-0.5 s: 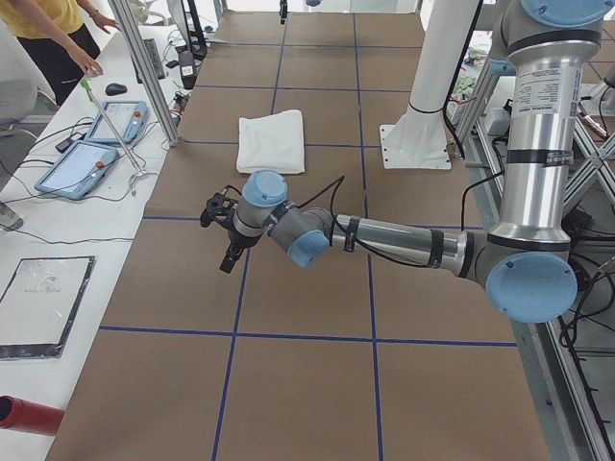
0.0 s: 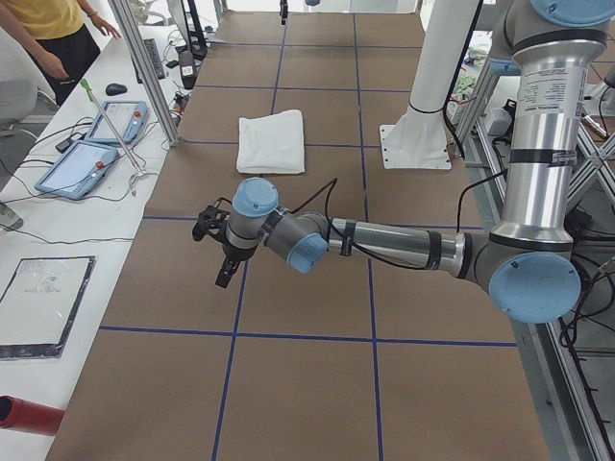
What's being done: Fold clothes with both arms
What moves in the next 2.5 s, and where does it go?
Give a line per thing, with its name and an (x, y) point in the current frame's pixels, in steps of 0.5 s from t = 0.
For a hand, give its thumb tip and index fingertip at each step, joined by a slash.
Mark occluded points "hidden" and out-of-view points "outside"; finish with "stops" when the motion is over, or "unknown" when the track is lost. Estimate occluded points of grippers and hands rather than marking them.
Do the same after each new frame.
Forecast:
human hand on the left: (66, 74)/(67, 79) (41, 67)/(42, 72) (42, 74)/(42, 81) (35, 72)/(34, 81) (46, 72)/(43, 83) (80, 78)/(74, 92)

